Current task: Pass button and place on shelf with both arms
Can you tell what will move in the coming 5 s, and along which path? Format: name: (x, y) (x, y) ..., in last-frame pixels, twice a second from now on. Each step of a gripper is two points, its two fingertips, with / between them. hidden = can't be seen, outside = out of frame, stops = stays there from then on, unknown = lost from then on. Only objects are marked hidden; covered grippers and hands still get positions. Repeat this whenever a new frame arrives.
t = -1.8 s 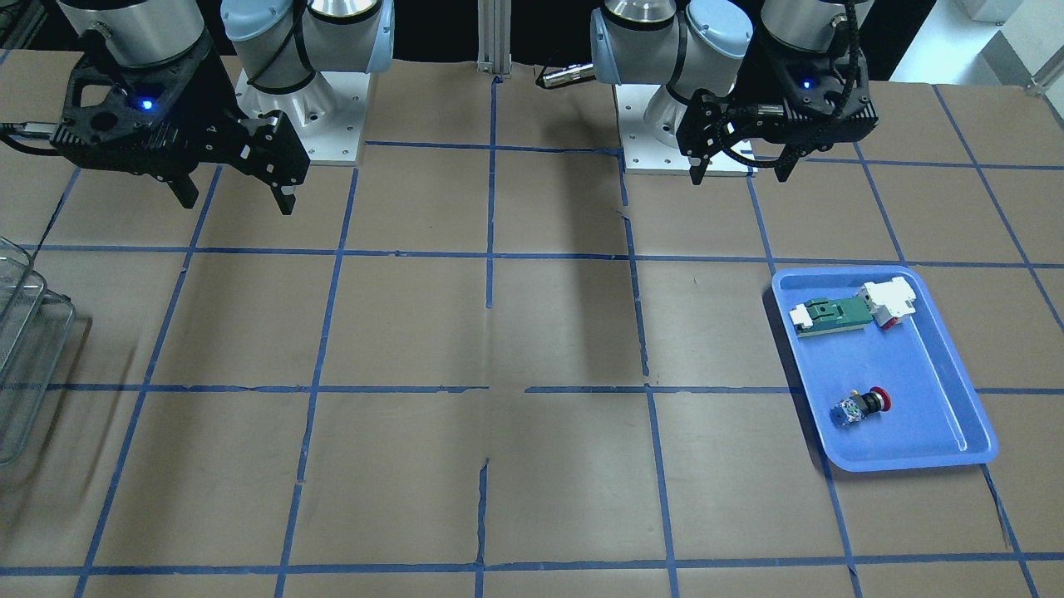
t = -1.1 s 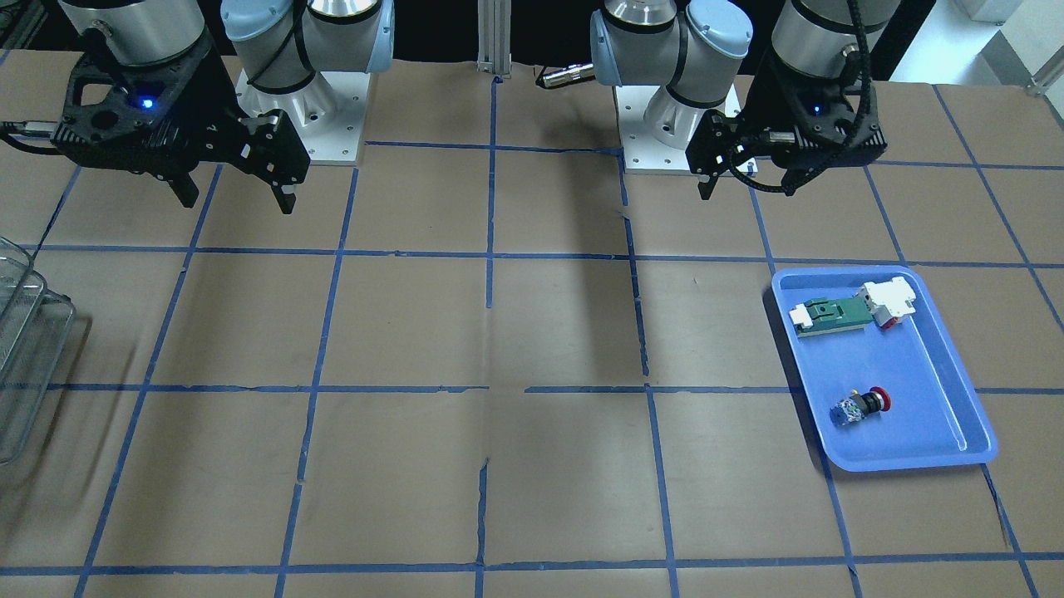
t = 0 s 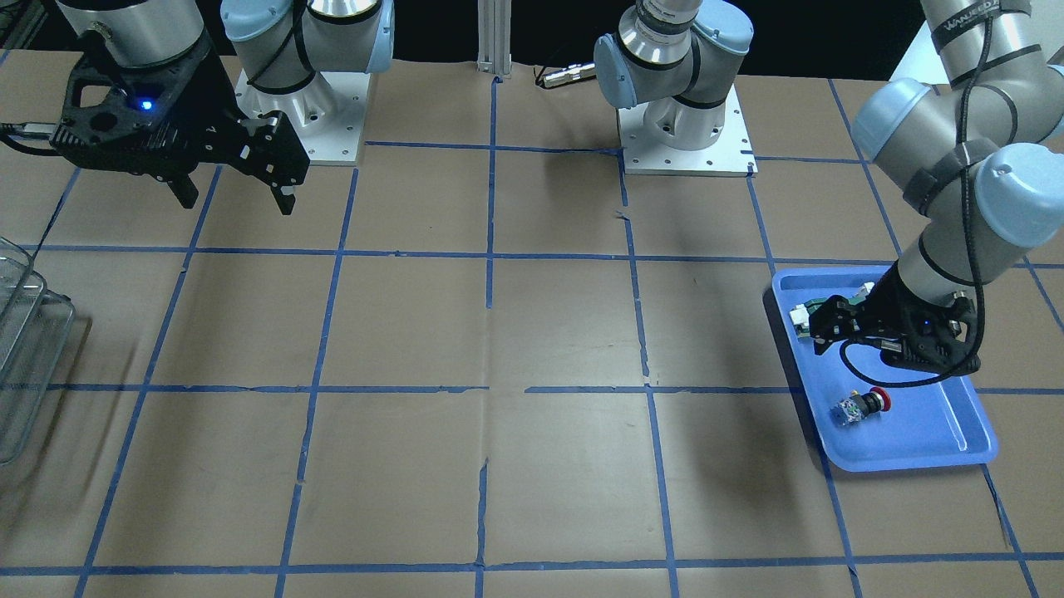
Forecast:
red-capped push button: (861, 405) (861, 405) (861, 405) (861, 405) (847, 396) (818, 375) (790, 355) (669, 302) (578, 243) (511, 187) (445, 130)
robot's left gripper: (886, 360)/(818, 350) (924, 400)/(864, 362) (895, 418)/(867, 363) (880, 430)/(864, 376) (874, 421)/(862, 384) (881, 407)/(873, 383) (815, 379)/(809, 354) (688, 325)/(686, 300) (544, 251)/(547, 226) (476, 177)/(481, 153) (462, 162)/(467, 139)
robot's right gripper: (285, 206)/(194, 200) (285, 206)/(194, 200) (285, 206)/(194, 200) (285, 206)/(194, 200) (285, 206)/(194, 200) (285, 206)/(194, 200) (286, 199)/(195, 193) (309, 215)/(223, 213) (326, 214)/(241, 228) (315, 187)/(228, 224) (315, 152)/(242, 207)

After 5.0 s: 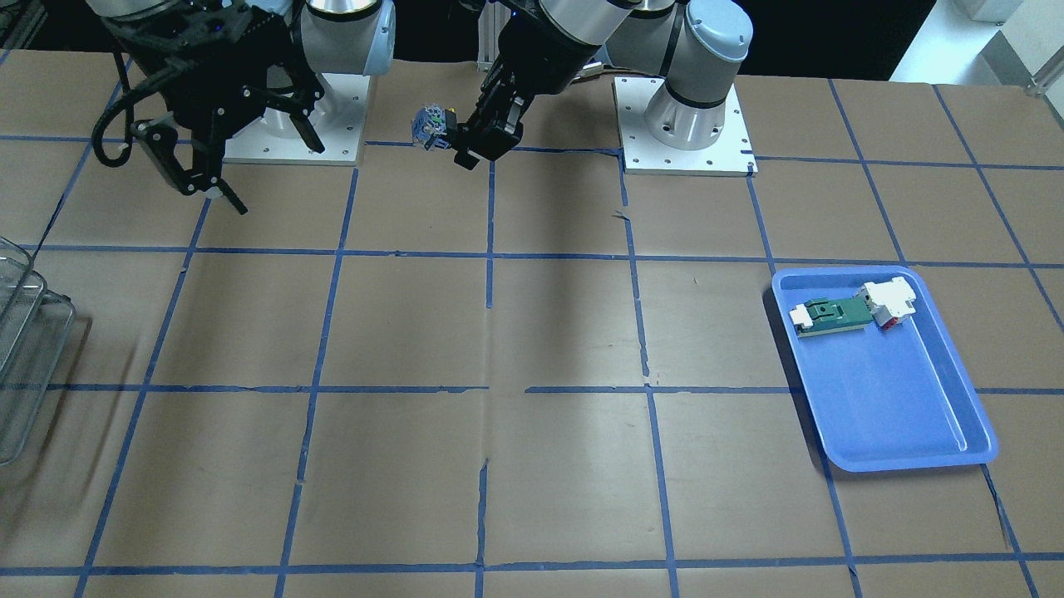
red-capped push button: (444, 130) (441, 126) (438, 121) (434, 116) (432, 106) (430, 95) (429, 86) (430, 79) (429, 74) (426, 83) (422, 95)
robot's left gripper: (462, 162)/(467, 139) (458, 158)/(463, 134) (458, 157)/(463, 134) (453, 150)/(458, 127) (447, 136)/(453, 114) (446, 132)/(451, 110) (444, 125)/(450, 103) (444, 119)/(450, 97) (447, 116)/(453, 94) (458, 120)/(466, 79) (494, 138)/(495, 87)
robot's right gripper: (316, 150)/(243, 207) (353, 74)/(319, 141) (382, 52)/(372, 115) (397, 52)/(395, 110) (410, 56)/(404, 115) (421, 45)/(413, 105) (422, 53)/(415, 109) (426, 68)/(421, 106) (426, 67)/(423, 95) (425, 68)/(422, 95) (407, 80)/(403, 107)

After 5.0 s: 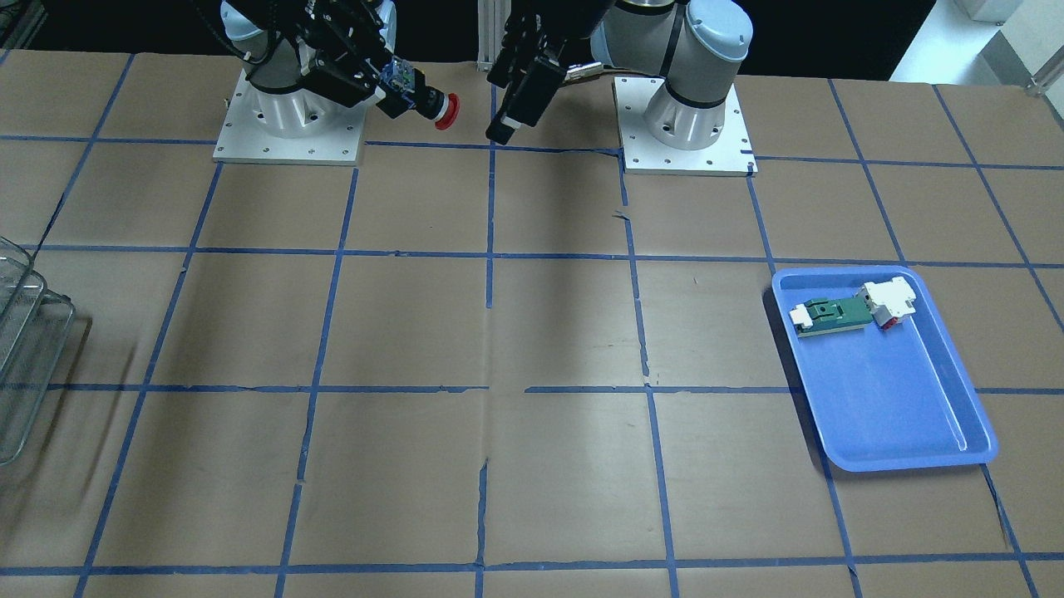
red-capped push button: (422, 95) (249, 179) (76, 264) hidden hidden hidden hidden hidden hidden hidden hidden
robot's left gripper: (495, 139)/(496, 87) (613, 198)/(577, 144) (710, 208)/(651, 165) (758, 201)/(684, 171) (778, 187)/(694, 181) (771, 186)/(691, 186) (760, 227)/(681, 226) (768, 231)/(688, 233) (776, 227)/(694, 231) (773, 224)/(691, 227) (771, 225)/(688, 224)
robot's right gripper: (406, 81)/(402, 108) (251, 153)/(236, 181) (25, 249)/outside outside outside outside outside outside outside (173, 179)/(94, 234) (237, 174)/(145, 218)

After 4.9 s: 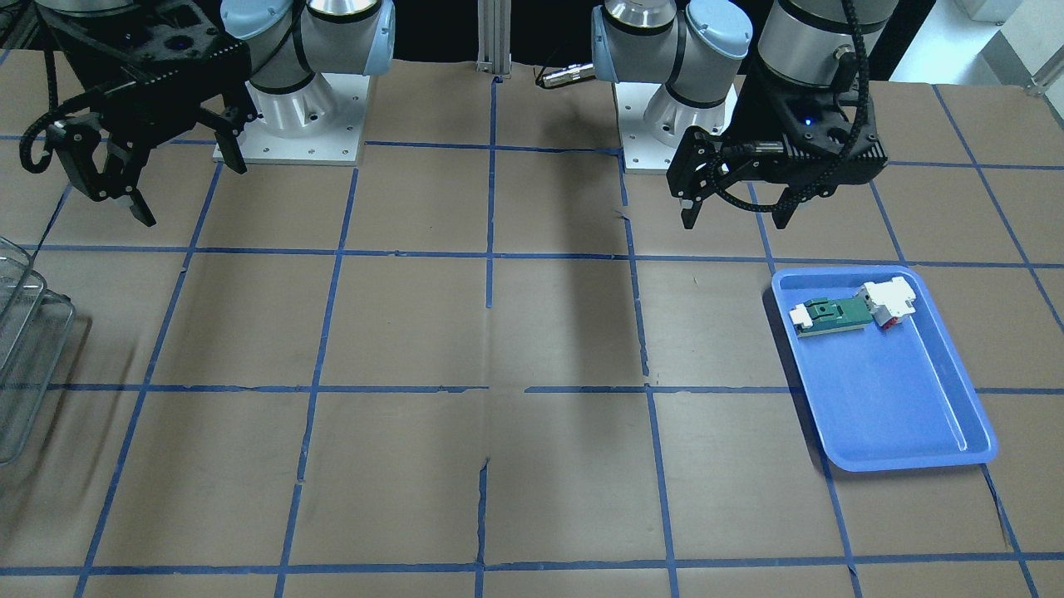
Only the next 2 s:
robot's right gripper: (232, 171)/(146, 218) (237, 199)/(130, 229) (253, 209)/(150, 220) (265, 211)/(171, 214) (253, 210)/(157, 210)

